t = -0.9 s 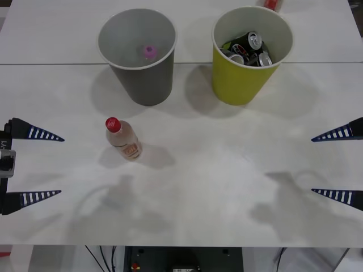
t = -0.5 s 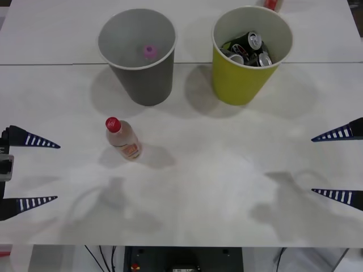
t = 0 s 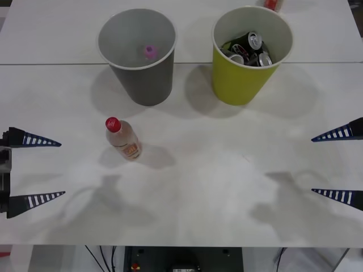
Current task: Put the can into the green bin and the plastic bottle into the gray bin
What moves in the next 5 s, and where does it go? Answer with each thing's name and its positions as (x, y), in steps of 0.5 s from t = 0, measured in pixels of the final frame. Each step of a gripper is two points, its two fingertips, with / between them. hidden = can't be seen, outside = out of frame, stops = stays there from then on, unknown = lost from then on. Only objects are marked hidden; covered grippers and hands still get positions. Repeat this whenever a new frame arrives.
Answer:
clear plastic bottle with red cap: (124, 139) (124, 139) (124, 139) (124, 139) (124, 139) (124, 139) (124, 137) (124, 135) (110, 132) (75, 130) (51, 109)
left gripper: (61, 144)/(65, 192) (76, 139)/(85, 180) (87, 132)/(102, 169) (100, 129)/(118, 162) (111, 126)/(130, 157) (119, 124)/(138, 151) (126, 127)/(139, 144) (131, 130)/(139, 139) (119, 128)/(126, 139) (86, 129)/(90, 139) (67, 110)/(69, 118)

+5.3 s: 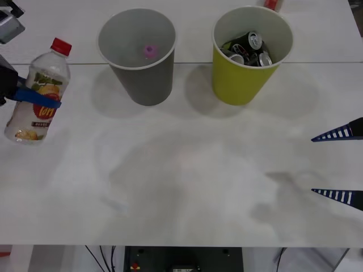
clear plastic bottle with red cap: (40, 95) (60, 41) (90, 10) (111, 3) (120, 8) (131, 48) (137, 67) stops
left gripper: (59, 97)/(61, 104) (81, 46)/(82, 53) (111, 8)/(111, 14) (129, 1)/(131, 6) (133, 0)/(136, 5) (113, 0)/(124, 13) (82, 15)/(98, 41) (63, 51)/(71, 91) (62, 80)/(64, 125) (66, 103)/(65, 151) (71, 116)/(68, 165)

